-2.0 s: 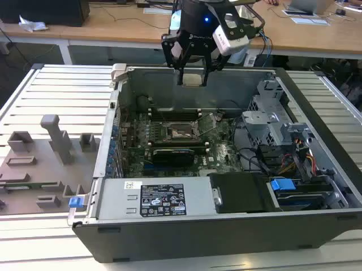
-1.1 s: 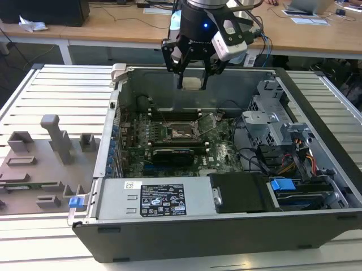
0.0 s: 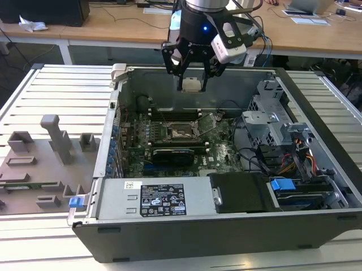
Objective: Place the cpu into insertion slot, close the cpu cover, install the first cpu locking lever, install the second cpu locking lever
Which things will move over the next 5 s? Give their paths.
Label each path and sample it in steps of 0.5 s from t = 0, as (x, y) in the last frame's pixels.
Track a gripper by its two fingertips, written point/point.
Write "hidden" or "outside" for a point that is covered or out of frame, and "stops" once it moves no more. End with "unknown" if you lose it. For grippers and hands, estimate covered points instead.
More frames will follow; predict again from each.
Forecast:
silver cpu chip: (192, 85) (191, 86) (191, 87) (191, 88) (191, 89) (191, 90) (191, 92) (191, 93) (191, 94) (191, 95) (190, 97)
gripper: (201, 90)/(181, 89) (201, 91)/(181, 90) (201, 91)/(181, 90) (201, 93)/(181, 92) (200, 94)/(181, 93) (200, 95)/(181, 94) (200, 96)/(181, 96) (200, 97)/(181, 97) (200, 98)/(181, 98) (199, 100)/(181, 99) (199, 102)/(180, 101)

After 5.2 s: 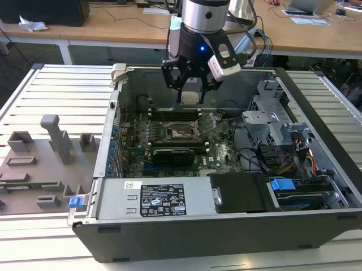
silver cpu chip: (190, 98) (190, 98) (190, 99) (190, 100) (190, 101) (190, 101) (189, 102) (189, 103) stops
gripper: (199, 102)/(180, 101) (199, 103)/(180, 102) (199, 104)/(180, 103) (199, 105)/(180, 104) (199, 105)/(180, 105) (199, 106)/(180, 106) (198, 107)/(180, 106) (198, 108)/(180, 107) stops

